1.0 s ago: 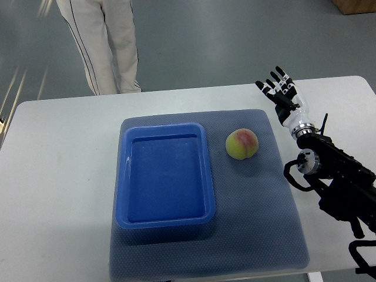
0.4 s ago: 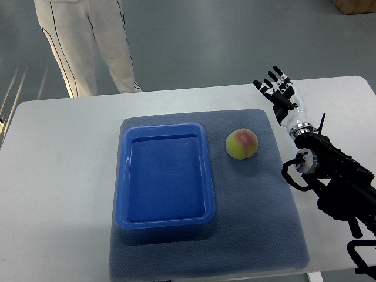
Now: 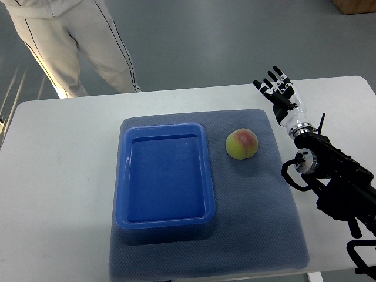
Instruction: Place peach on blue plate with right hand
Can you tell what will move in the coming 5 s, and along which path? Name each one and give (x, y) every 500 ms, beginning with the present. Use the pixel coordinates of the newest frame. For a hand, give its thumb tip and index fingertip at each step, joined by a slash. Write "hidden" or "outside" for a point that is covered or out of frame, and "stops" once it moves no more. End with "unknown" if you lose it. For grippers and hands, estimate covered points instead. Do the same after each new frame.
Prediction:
right robot hand: (262, 90)/(254, 82) (261, 90)/(254, 82) (259, 92)/(252, 84) (254, 94)/(247, 86) (246, 96)/(242, 83) (234, 102)/(235, 68) (246, 130)/(219, 94) (257, 156)/(220, 132) (251, 161)/(216, 136) (250, 159)/(217, 135) (247, 157)/(221, 138)

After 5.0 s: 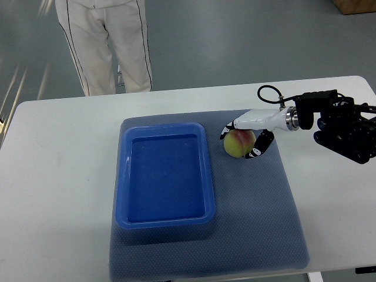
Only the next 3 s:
yellow-red peach: (240, 142) (229, 122) (163, 142) (162, 152) (162, 160) stops
right robot hand: (247, 157)/(221, 138) (235, 138)/(209, 118) (172, 156)/(142, 139) (175, 162)/(143, 143) (177, 167)/(142, 146) (167, 155)/(138, 123) (164, 126)/(158, 83)

